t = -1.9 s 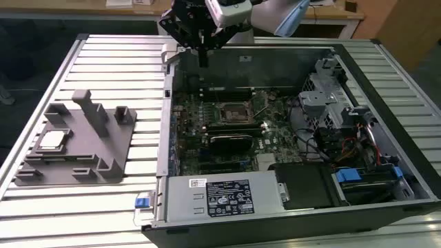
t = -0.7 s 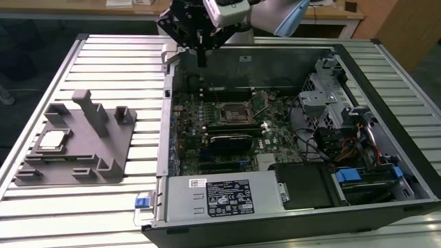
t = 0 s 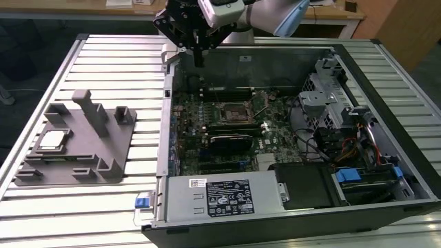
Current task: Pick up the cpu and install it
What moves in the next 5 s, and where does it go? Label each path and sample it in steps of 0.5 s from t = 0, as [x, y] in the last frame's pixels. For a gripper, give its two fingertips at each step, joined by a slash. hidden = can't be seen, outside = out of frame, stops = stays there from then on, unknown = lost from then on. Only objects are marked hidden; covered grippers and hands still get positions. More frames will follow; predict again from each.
gripper: [199, 65]/[199, 65] [196, 65]/[196, 65] [193, 65]/[192, 65] [189, 65]/[189, 65] [185, 65]/[185, 65] [182, 65]/[182, 65] [179, 65]/[178, 65] [175, 65]/[175, 65] [172, 65]/[171, 65] [168, 65]/[168, 65] [164, 65]/[164, 65]

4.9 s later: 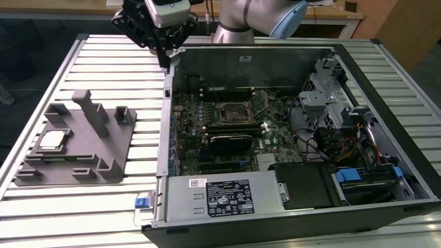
gripper: [165, 65]/[165, 65] [162, 65]/[162, 65] [158, 65]/[158, 65] [155, 65]/[155, 65] [152, 65]/[151, 65] [148, 65]/[148, 65] [145, 65]/[144, 65] [141, 65]/[141, 65] [138, 65]/[137, 65] [134, 65]/[134, 65] [130, 65]/[130, 65]

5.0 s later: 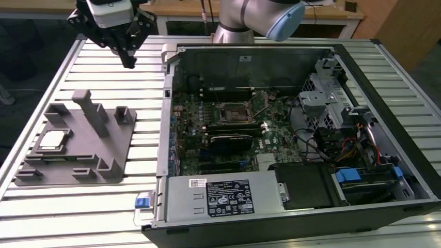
gripper: [130, 65]/[130, 65] [126, 65]/[126, 65] [122, 65]/[121, 65] [117, 65]/[117, 65] [112, 65]/[111, 65] [107, 65]/[107, 65] [102, 66]/[102, 65] [97, 66]/[97, 66] [92, 66]/[92, 66] [88, 66]/[88, 66] [82, 67]/[81, 67]

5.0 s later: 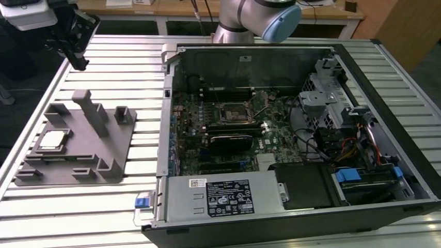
gripper: [82, 67]/[81, 67] [77, 69]/[77, 69] [74, 71]/[74, 71] [71, 72]/[71, 72] [68, 74]/[68, 74] [65, 75]/[65, 75] [61, 76]/[61, 76] [58, 78]/[58, 78] [54, 79]/[54, 79] [52, 81]/[51, 81] [50, 84]/[50, 84]

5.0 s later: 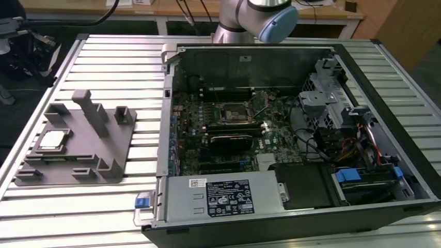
gripper: [50, 84]/[50, 84] [48, 86]/[48, 86] [47, 89]/[46, 89] [46, 92]/[45, 92] [45, 95]/[44, 95] [44, 97]/[43, 97] [43, 99]/[43, 99] stops

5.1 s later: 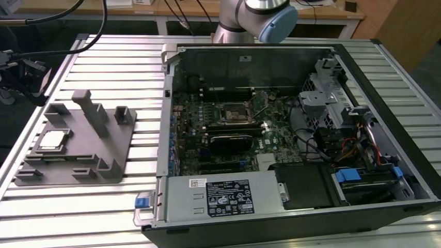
gripper: [42, 102]/[42, 102] [42, 103]/[42, 103] [42, 105]/[42, 105] [41, 107]/[41, 107] [41, 110]/[41, 110] [42, 113]/[41, 113] [42, 116]/[42, 116] [44, 119]/[43, 119] [45, 121]/[44, 121] [46, 123]/[46, 123] [47, 124]/[47, 124]

